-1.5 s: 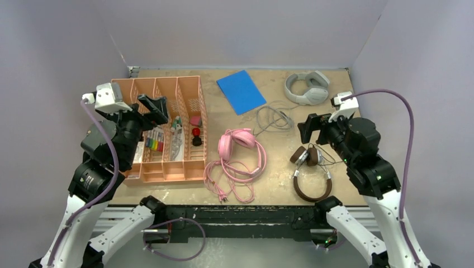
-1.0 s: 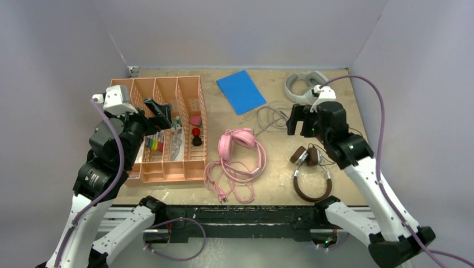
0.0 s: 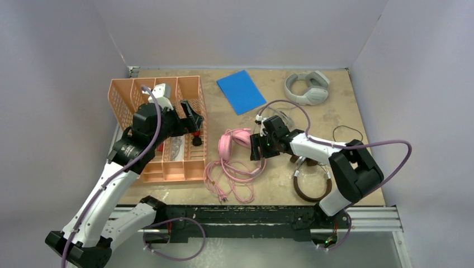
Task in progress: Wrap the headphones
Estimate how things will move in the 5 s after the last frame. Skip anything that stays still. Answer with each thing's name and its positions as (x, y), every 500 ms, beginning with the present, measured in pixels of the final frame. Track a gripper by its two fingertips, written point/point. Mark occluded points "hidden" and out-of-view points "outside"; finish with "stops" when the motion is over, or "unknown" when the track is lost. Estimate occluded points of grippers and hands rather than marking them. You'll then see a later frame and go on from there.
pink headphones with cable: (240, 153) (243, 144) (245, 136) (242, 135) (240, 134) (239, 134) (238, 136) (237, 135) (241, 129) (246, 133) (248, 132)
robot's left gripper: (181, 121)/(203, 118) (196, 120)/(214, 114) (228, 126)/(242, 121) (250, 142)/(272, 155) (253, 150)/(269, 167) (255, 152)/(264, 163) (261, 158)/(262, 159) (249, 138)/(251, 139) (251, 132)/(252, 132) (247, 147)/(247, 148) (247, 142)/(248, 143)
robot's right gripper: (252, 159)/(263, 156) (258, 157)/(260, 156) (262, 140)/(263, 140) (264, 140)/(266, 139) (263, 141)/(265, 140) (262, 142)/(263, 142) (258, 140)/(263, 138) (275, 116)/(294, 113) (262, 138)/(275, 130) (260, 142)/(270, 131) (256, 153)/(265, 144)

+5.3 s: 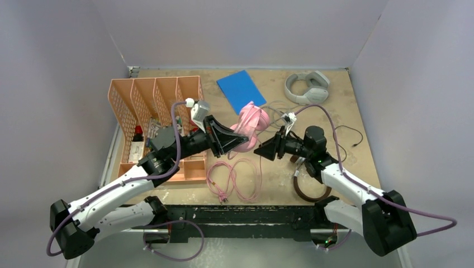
pink headphones with cable: (249, 127) (242, 128) (236, 131) (226, 122) (220, 116) (219, 115) (220, 116) (238, 129) (247, 139) (241, 143) (236, 148)
robot's left gripper: (247, 136)/(247, 137) (236, 138)/(237, 140) (233, 127)/(234, 127) (226, 106)/(227, 105) (215, 95)/(215, 94) (214, 93)/(214, 91) (217, 96)/(217, 95) (206, 111)/(211, 102) (214, 112)/(230, 116) (216, 119)/(228, 126) (216, 118)/(224, 123)
robot's right gripper: (254, 150)/(258, 146) (274, 139)/(274, 139) (279, 140)/(280, 140) (266, 152)/(269, 151) (239, 138)/(251, 123) (221, 131)/(237, 117) (223, 117)/(229, 114) (251, 118)/(253, 117) (251, 134)/(252, 132) (244, 135)/(246, 133) (240, 137)/(242, 136)

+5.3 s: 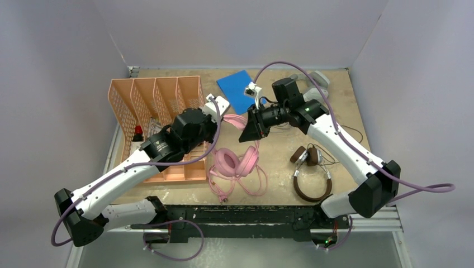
pink headphones with cable: (236, 151) (235, 152) (236, 143) (238, 113) (248, 81) (241, 67) (235, 62) (231, 56) (225, 46) (226, 47) (234, 55)
robot's left gripper: (216, 121)/(219, 123) (219, 122)/(222, 125) (209, 122)/(210, 123) (203, 109)/(205, 108) (216, 85)/(218, 84) (205, 73)/(206, 72) (206, 76)/(208, 75) (204, 69)/(205, 67) (212, 64)/(212, 63) (214, 62)/(214, 60) (226, 58)/(226, 57)
robot's right gripper: (239, 139)/(240, 138) (238, 142)/(238, 141) (246, 125)/(263, 115) (267, 125)/(287, 117) (250, 144)/(262, 130) (260, 137)/(276, 128) (254, 133)/(268, 120) (242, 123)/(250, 113) (226, 130)/(233, 115) (222, 128)/(224, 123) (218, 146)/(218, 146)

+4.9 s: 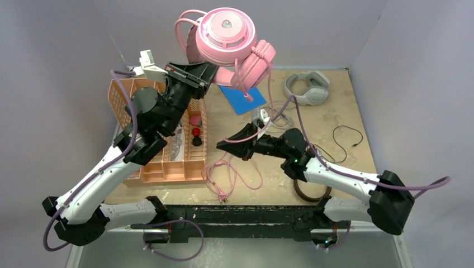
pink headphones with cable: (229, 50) (255, 77) (237, 135) (235, 147) (233, 158) (239, 163) (238, 157) (237, 154) (234, 141) (228, 133) (234, 137)
robot's left gripper: (218, 61)/(219, 60) (240, 70)/(241, 69) (212, 109)/(214, 110) (209, 125)/(211, 126) (215, 133)/(216, 134) (223, 139)/(225, 141) (218, 133)/(219, 134) (214, 138)/(216, 139) (200, 132)/(202, 132) (192, 129)/(194, 129) (189, 128)/(191, 128)
robot's right gripper: (217, 144)/(217, 144) (243, 141)/(243, 141) (289, 125)/(289, 125) (294, 102)/(294, 102) (288, 87)/(288, 87) (283, 82)/(284, 82) (288, 78)/(288, 78) (282, 93)/(282, 93) (265, 105)/(265, 105) (271, 120)/(271, 120) (282, 124)/(282, 124)

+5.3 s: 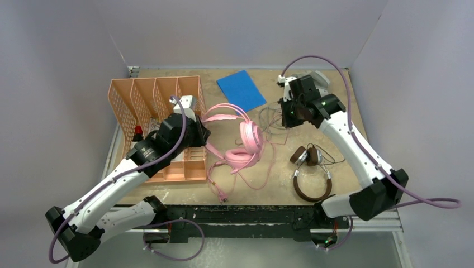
pink headphones with cable: (238, 140) (242, 114) (248, 97) (255, 87) (241, 67) (226, 56) (224, 72) (226, 91) (224, 96) (227, 97) (231, 96)
robot's left gripper: (207, 131)/(209, 131) (217, 122)/(219, 121) (224, 118)/(225, 117) (241, 105)/(242, 104) (232, 85)/(232, 84) (209, 73)/(210, 71) (193, 91)/(194, 90) (197, 104)/(198, 103) (200, 108)/(201, 107) (197, 115)/(205, 109) (190, 117)/(208, 109)
robot's right gripper: (284, 123)/(284, 123) (271, 126)/(271, 126) (280, 92)/(280, 92) (227, 101)/(227, 101) (217, 119)/(217, 119) (211, 130)/(211, 130) (257, 122)/(274, 121) (246, 104)/(261, 108) (233, 104)/(242, 112) (238, 108)/(243, 113) (244, 108)/(251, 112)

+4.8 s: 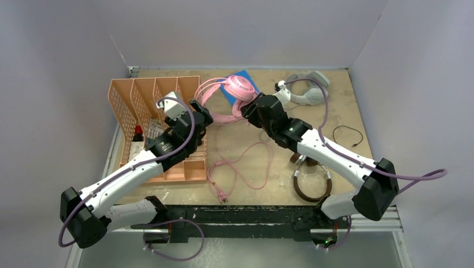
pink headphones with cable: (230, 96) (233, 95) (230, 94) (227, 94) (225, 87) (224, 68) (223, 50) (234, 59) (247, 73) (257, 72) (256, 51)
robot's left gripper: (190, 119)/(205, 110) (190, 114)/(207, 108) (200, 110)/(201, 110) (192, 118)/(194, 118) (184, 104)/(186, 103) (183, 82)/(184, 80) (203, 83)/(204, 81) (220, 92)/(220, 90) (228, 107)/(229, 106) (242, 99)/(242, 98) (238, 82)/(238, 80)
robot's right gripper: (243, 108)/(249, 112) (244, 109)/(251, 113) (240, 114)/(255, 118) (264, 111)/(288, 103) (260, 128)/(279, 121) (240, 117)/(256, 108) (235, 104)/(250, 93) (235, 93)/(246, 87) (261, 73)/(261, 73) (225, 90)/(225, 90) (216, 105)/(216, 105)

